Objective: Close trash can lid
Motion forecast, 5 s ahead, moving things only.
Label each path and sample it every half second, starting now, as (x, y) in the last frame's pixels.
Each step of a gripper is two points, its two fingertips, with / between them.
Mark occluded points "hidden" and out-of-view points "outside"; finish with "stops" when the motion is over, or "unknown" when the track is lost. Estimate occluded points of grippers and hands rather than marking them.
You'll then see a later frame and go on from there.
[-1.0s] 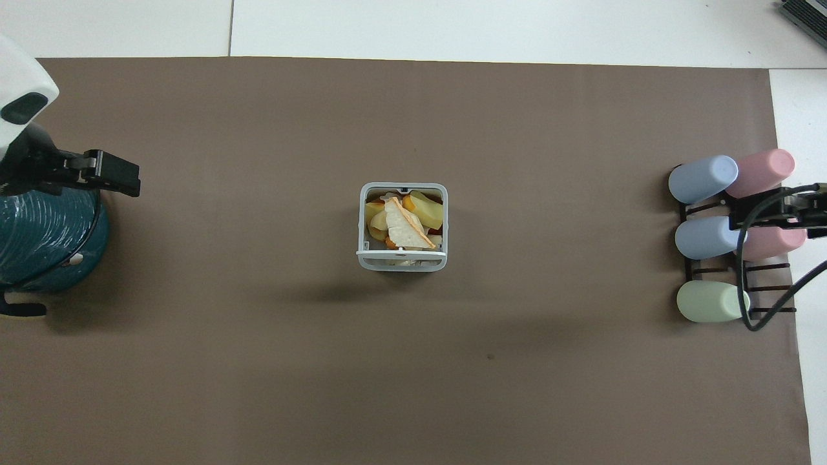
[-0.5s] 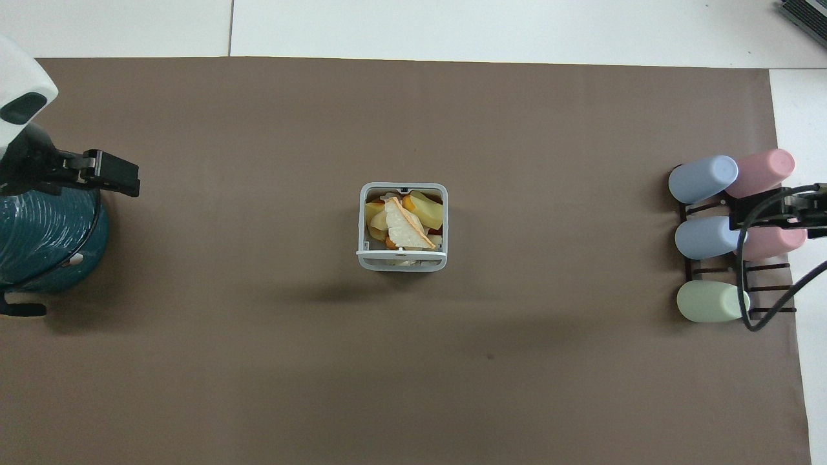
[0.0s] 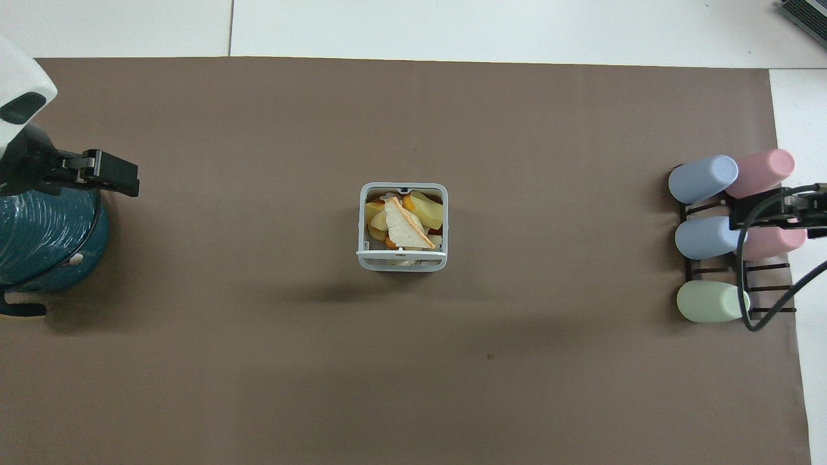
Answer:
white trash can lid: (402, 256) (402, 256) (402, 256) (402, 256) (402, 256) (402, 256) (402, 256) (402, 255) (403, 241) (403, 232) (403, 227)
robot's left gripper: (127, 185)/(53, 184) (128, 185)/(53, 185) (151, 194)/(79, 194) (211, 205)/(163, 212) (291, 242)/(290, 243) (356, 251)/(355, 251) (395, 267)/(395, 267) (401, 243)/(400, 243) (398, 208)/(397, 209) (389, 188)/(389, 189) (394, 185)/(394, 186)

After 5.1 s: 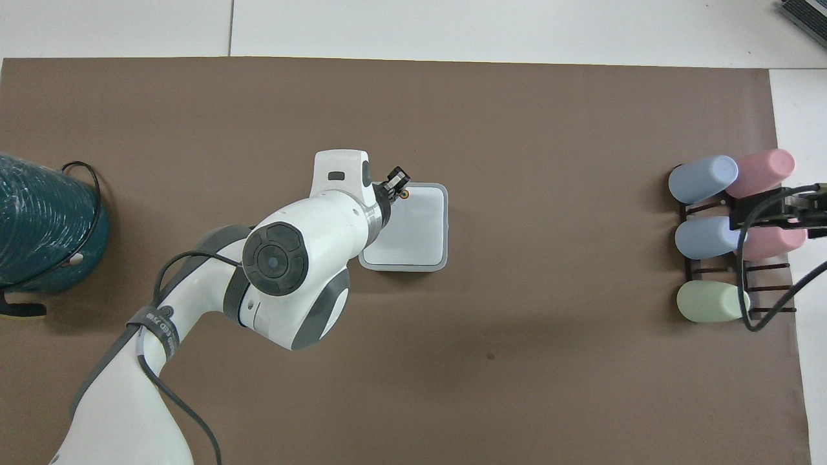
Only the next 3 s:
robot's left gripper: (395, 186)/(394, 186) (398, 182)/(398, 183) (397, 184)/(397, 184) (365, 191)/(365, 191) (209, 203)/(208, 204) (97, 218)/(96, 218) (103, 221)/(66, 224)

